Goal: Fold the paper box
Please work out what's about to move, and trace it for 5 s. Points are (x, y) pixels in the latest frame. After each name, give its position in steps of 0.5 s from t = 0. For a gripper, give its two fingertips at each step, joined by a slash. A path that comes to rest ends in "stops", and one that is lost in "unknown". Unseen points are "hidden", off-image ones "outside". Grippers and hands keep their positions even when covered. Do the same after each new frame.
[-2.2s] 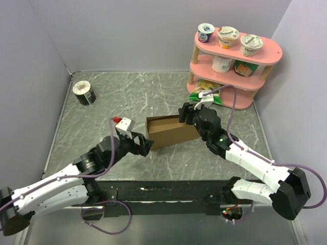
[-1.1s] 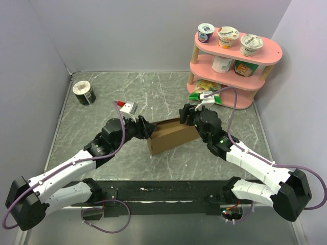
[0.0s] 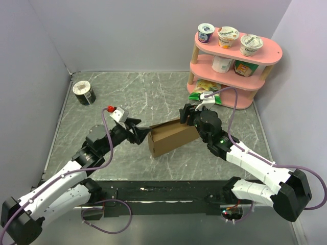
brown cardboard box: (174, 137) (174, 137) (174, 137) (175, 139) (175, 142) (176, 144) (177, 145) (178, 146) (180, 147) (181, 149) (184, 148)
robot's left gripper: (141, 120)/(151, 128) (143, 125)/(150, 130) (143, 126)/(150, 131) (143, 116)/(150, 118) (149, 130)/(156, 133) (147, 122)/(159, 125) (161, 138)/(173, 142) (163, 142)/(175, 144) (167, 147)/(182, 149) (161, 148)/(177, 152) (159, 147)/(172, 153)
robot's right gripper: (181, 109)/(194, 108) (181, 109)/(194, 108) (182, 109)/(195, 108) (182, 111)/(195, 110) (183, 112)/(195, 111) (183, 112)/(195, 111) (182, 113)/(195, 112) (183, 113)/(195, 112) (183, 113)/(195, 113) (185, 117)/(200, 113) (201, 118)/(210, 116)

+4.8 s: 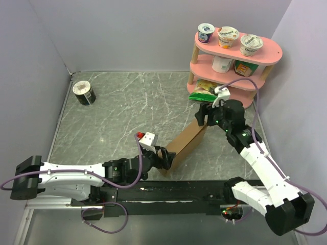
robot's left gripper: (160, 147)/(175, 153) (159, 147)/(171, 153) (161, 146)/(173, 152) (159, 141)/(172, 146) (150, 126)/(168, 129) (144, 147)/(158, 146) (151, 151)/(160, 148) (156, 149)/(159, 148) (157, 149)/(160, 147) (158, 149)/(162, 147) (160, 148)/(164, 146)
robot's right gripper: (195, 114)/(209, 110) (200, 123)/(205, 122) (208, 124)/(208, 124) (211, 127)/(211, 127) (213, 127)/(213, 127) (213, 127)/(213, 127) (213, 127)/(213, 127) (213, 127)/(213, 127) (214, 127)/(214, 127) (216, 127)/(216, 127) (219, 126)/(219, 126)

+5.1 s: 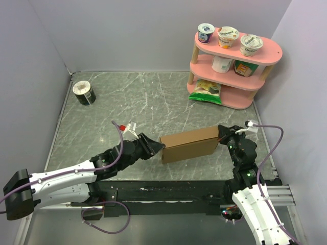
brown cardboard box: (190, 144) (192, 144) (193, 143) (186, 140) (177, 139) (174, 142) (175, 144) stops
robot's left gripper: (160, 148)/(164, 147) (162, 147)/(166, 146) (163, 148)/(166, 146) (157, 138)/(161, 137) (144, 122)/(147, 122) (143, 122)/(145, 123) (151, 125)/(151, 125) stops
robot's right gripper: (219, 126)/(219, 126) (221, 126)/(221, 126) (222, 126)/(222, 126) (212, 128)/(218, 129) (200, 134)/(211, 133) (203, 141)/(211, 143) (203, 148)/(209, 151) (203, 154)/(208, 157) (201, 154)/(205, 157) (201, 154)/(203, 156) (202, 153)/(203, 154)

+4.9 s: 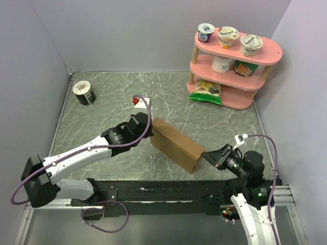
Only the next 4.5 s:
brown cardboard box: (177, 145) (177, 144) (174, 143) (169, 141) (163, 140) (169, 141) (174, 141) (175, 136) (171, 127) (169, 124)
robot's left gripper: (150, 125)/(151, 125) (150, 124)/(151, 125) (147, 124)/(148, 124) (143, 122)/(143, 122) (137, 121)/(138, 121) (133, 126)/(133, 126) (135, 147)/(138, 147) (128, 142)/(144, 142) (122, 143)/(138, 143) (118, 134)/(134, 134)
robot's right gripper: (202, 154)/(203, 154) (203, 151)/(204, 151) (199, 150)/(200, 151) (193, 150)/(194, 150) (185, 153)/(186, 153) (175, 163)/(177, 164) (185, 173)/(197, 174) (188, 156)/(201, 159) (179, 140)/(192, 139) (193, 122)/(209, 120)

